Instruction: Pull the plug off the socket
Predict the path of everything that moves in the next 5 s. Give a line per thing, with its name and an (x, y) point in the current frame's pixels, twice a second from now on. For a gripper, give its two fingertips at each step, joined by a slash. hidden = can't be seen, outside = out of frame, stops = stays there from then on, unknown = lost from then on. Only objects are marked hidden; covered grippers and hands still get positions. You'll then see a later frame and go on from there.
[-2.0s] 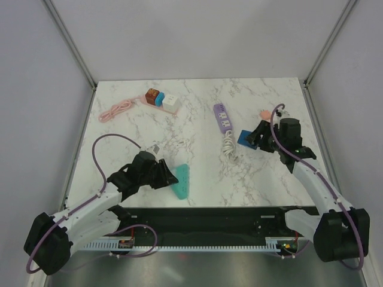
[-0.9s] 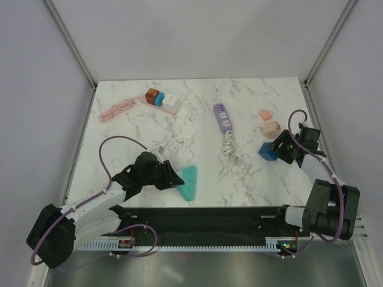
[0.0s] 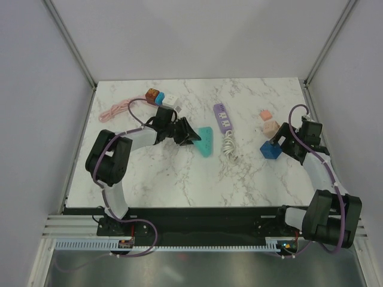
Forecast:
robot's left gripper: (196, 142)/(200, 139) (191, 142)/(203, 135) (167, 124)/(183, 119) (167, 108)/(183, 104) (166, 108)/(182, 104) (166, 109)/(181, 103) (165, 111)/(179, 104) (172, 111)/(174, 110) (153, 114)/(167, 111) (157, 90)/(174, 90) (162, 97)/(177, 99)
robot's right gripper: (270, 142)/(286, 151) (252, 136)/(270, 142) (241, 139)/(260, 142) (241, 144)/(260, 146) (239, 145)/(259, 146) (239, 145)/(258, 145) (237, 145)/(256, 145) (236, 145)/(255, 144) (237, 148)/(256, 147) stops

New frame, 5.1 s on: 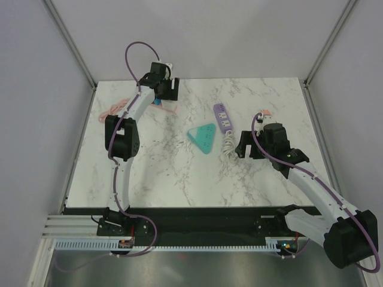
pink power strip: (158, 105) (157, 105) (153, 137) (155, 166) (157, 172) (157, 172) (157, 172) (157, 172) (162, 168) (176, 157) (177, 159)
white cube plug: (170, 102) (169, 102) (166, 133) (167, 163) (169, 171) (169, 170) hidden hidden hidden (187, 159) (188, 161)
light blue flat plug: (158, 99) (157, 99) (153, 131) (154, 161) (156, 167) (156, 166) (156, 165) (156, 164) (161, 161) (177, 151) (178, 154)
brown cube plug: hidden hidden hidden (146, 157) (147, 163) (148, 162) (147, 161) (147, 161) (153, 157) (172, 144) (173, 147)
robot's left gripper: (162, 97)/(177, 99) (164, 99)/(175, 100) (162, 128)/(175, 129) (161, 165)/(174, 166) (161, 164)/(179, 165) (122, 150)/(141, 142) (122, 160)/(138, 149) (132, 159)/(144, 152) (144, 161)/(152, 156) (156, 172)/(161, 167) (156, 170)/(161, 162)
robot's right gripper: (236, 150)/(254, 149) (235, 150)/(253, 149) (230, 151)/(247, 150) (214, 164)/(231, 160) (206, 169)/(222, 162) (177, 178)/(189, 162) (163, 177)/(174, 161) (167, 177)/(175, 166) (168, 174)/(178, 164) (183, 163)/(195, 158) (184, 167)/(195, 162)

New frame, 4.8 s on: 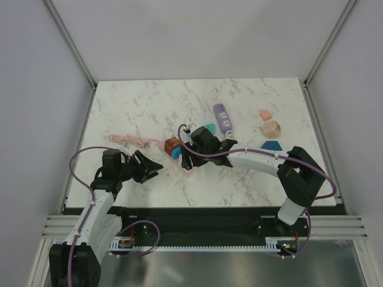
pink power strip: (177, 158) (177, 161) (177, 163) (177, 164) (173, 166) (172, 171) (176, 170) (172, 175) (170, 178) stops
white cube plug: (187, 160) (188, 162) (189, 164) (188, 164) (185, 168) (187, 171) (194, 170) hidden hidden hidden hidden
light blue flat plug: (177, 152) (179, 155) (178, 157) (178, 157) (177, 159) (179, 162) (183, 161) (179, 168) (177, 172) (177, 174) (177, 176)
brown cube plug: (172, 145) (173, 149) (174, 150) (174, 151) (173, 152) (174, 155) (177, 154) (175, 161) (174, 165) (174, 166) (175, 168)
robot's left gripper: (157, 172)/(162, 166) (155, 163)/(161, 152) (157, 158)/(162, 146) (164, 155)/(168, 147) (162, 154)/(165, 150) (161, 155)/(165, 152) (164, 155)/(167, 151) (162, 160)/(165, 157) (162, 160)/(165, 157) (163, 162)/(167, 159) (163, 162)/(167, 160)
robot's right gripper: (183, 165)/(195, 160) (185, 169)/(196, 163) (184, 170)/(195, 165) (183, 170)/(195, 165) (182, 174)/(193, 170) (185, 178)/(195, 175) (186, 179)/(197, 173) (193, 168)/(204, 165) (236, 143)/(249, 145) (257, 162)/(270, 168) (254, 160)/(271, 169)

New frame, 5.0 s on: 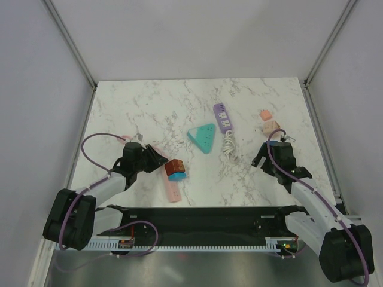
light blue flat plug: (177, 176) (177, 176) (177, 177) (177, 177) (177, 178) (177, 177) (183, 177) (190, 175) (227, 163) (252, 170) (253, 176)
robot's right gripper: (254, 161)/(271, 169) (250, 138)/(270, 142) (190, 177)/(205, 171) (172, 179)/(187, 175) (171, 178)/(184, 175) (172, 177)/(183, 175) (182, 174)/(192, 173) (185, 175)/(197, 172) (223, 156)/(236, 157) (248, 169)/(260, 174) (249, 170)/(261, 176)

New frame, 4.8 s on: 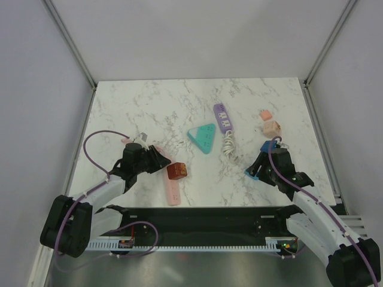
pink power strip: (172, 184) (172, 184) (172, 184) (172, 184) (172, 184) (172, 184) (173, 184) (176, 182) stops
light blue flat plug: (253, 173) (254, 180) (254, 185) stops
brown cube plug: (177, 171) (177, 171) (177, 171) (177, 172) (177, 172) (177, 172) (177, 171) (179, 170) (181, 170) (182, 170) (193, 166)
robot's right gripper: (248, 170)/(260, 176) (247, 168)/(264, 176) (232, 155)/(250, 157) (179, 177)/(194, 170) (172, 177)/(187, 172) (172, 174)/(183, 171) (176, 172)/(185, 171) (176, 171)/(186, 169) (182, 171)/(191, 170) (178, 172)/(190, 168) (186, 170)/(197, 168)

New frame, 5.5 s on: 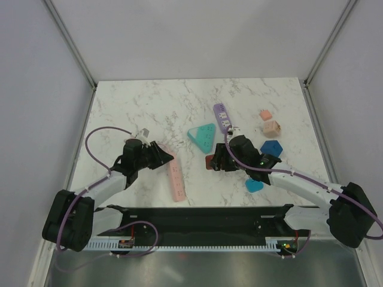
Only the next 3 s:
pink power strip: (177, 179) (175, 155) (176, 145) stops
brown cube plug: (214, 162) (224, 169) (228, 174) stops
robot's left gripper: (168, 158)/(172, 157) (165, 134)/(168, 132) (162, 131)/(171, 122) (160, 127)/(172, 119) (162, 164)/(175, 159) (162, 172)/(175, 168) (167, 177)/(177, 176)
robot's right gripper: (210, 164)/(221, 164) (222, 171)/(233, 173) (224, 176)/(235, 177) (223, 175)/(235, 177) (223, 175)/(238, 176) (228, 171)/(246, 172) (233, 161)/(251, 163)

